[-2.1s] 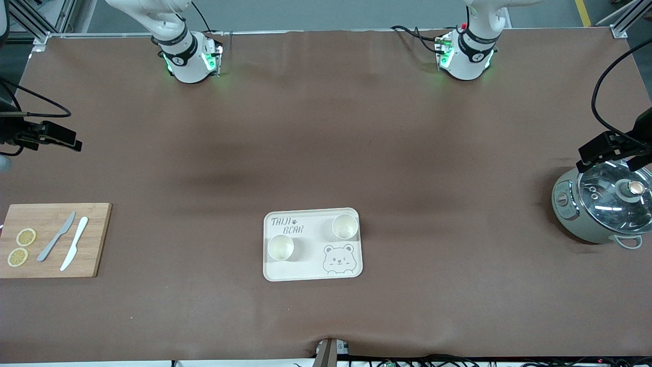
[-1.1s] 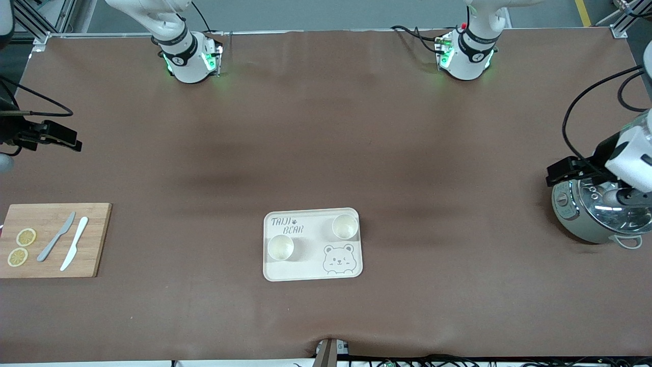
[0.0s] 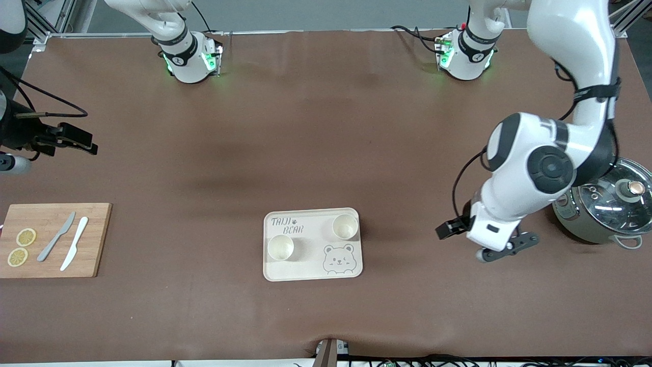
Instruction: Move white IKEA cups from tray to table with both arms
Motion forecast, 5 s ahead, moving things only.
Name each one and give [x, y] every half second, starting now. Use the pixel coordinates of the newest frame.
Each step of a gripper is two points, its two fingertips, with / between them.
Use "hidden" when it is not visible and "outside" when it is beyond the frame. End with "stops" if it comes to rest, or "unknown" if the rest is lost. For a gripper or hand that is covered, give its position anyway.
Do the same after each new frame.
white cup: [344, 226] [344, 226] [344, 226] [344, 226] [344, 226] [344, 227] [345, 231] [361, 241] [390, 256] [421, 270] [470, 280]
robot's left gripper: [442, 236]/[472, 224] [402, 249]/[429, 235] [374, 247]/[399, 233] [351, 237]/[376, 225] [341, 230]/[365, 219] [346, 229]/[360, 223] [352, 228]/[353, 228] [361, 237]/[362, 236] [391, 254]/[391, 253] [429, 265]/[430, 265] [477, 276]/[478, 275]
robot's right gripper: [57, 153]/[96, 151] [102, 167]/[139, 168] [182, 198]/[216, 202] [224, 218]/[255, 223] [234, 237]/[262, 242] [242, 242]/[269, 246] [250, 244]/[277, 249] [256, 245]/[282, 250] [260, 246]/[281, 250] [269, 248]/[274, 250] [271, 249]/[272, 249]

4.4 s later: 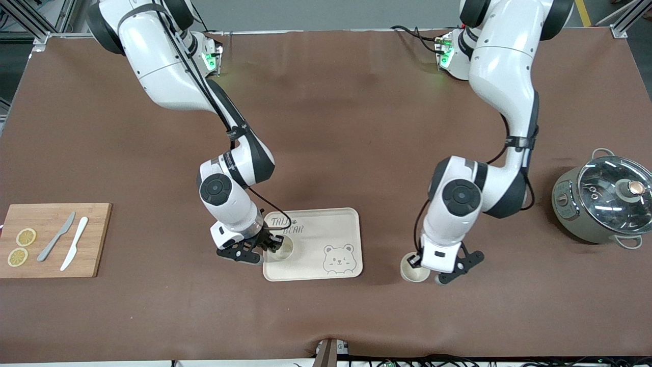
white cup: [280, 248] [279, 248] [277, 249] [243, 246] [189, 240] [139, 234] [134, 234] [140, 247] [146, 252] [150, 255] [150, 255]
white cup: [415, 268] [464, 279] [505, 279] [519, 276] [517, 273] stops
robot's left gripper: [423, 264]/[424, 263] [470, 275]/[470, 274] [518, 276]/[518, 276] [529, 271]/[530, 271] [524, 269]/[525, 269] [518, 271]/[529, 267] [524, 278]/[551, 271] [542, 277]/[572, 270] [557, 251]/[592, 246] [572, 221]/[609, 217] [574, 182]/[615, 180]
robot's right gripper: [267, 248]/[275, 250] [271, 249]/[272, 249] [272, 251]/[273, 251] [243, 246]/[244, 246] [178, 243]/[179, 243] [126, 238]/[127, 238] [122, 237]/[123, 237] [129, 252]/[130, 252] [135, 256]/[136, 256] [139, 260]/[140, 259] [135, 261]/[145, 259]

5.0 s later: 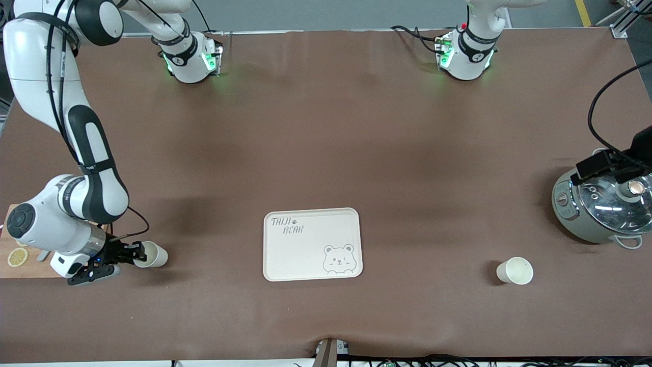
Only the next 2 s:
robot's left gripper: [574, 182]/[615, 180] [570, 160]/[611, 160] [579, 160]/[622, 160] [581, 165]/[626, 165] [581, 166]/[626, 166]
robot's right gripper: [135, 261]/[145, 259] [123, 265]/[149, 257] [108, 256]/[136, 246] [62, 204]/[97, 196] [5, 133]/[49, 128]

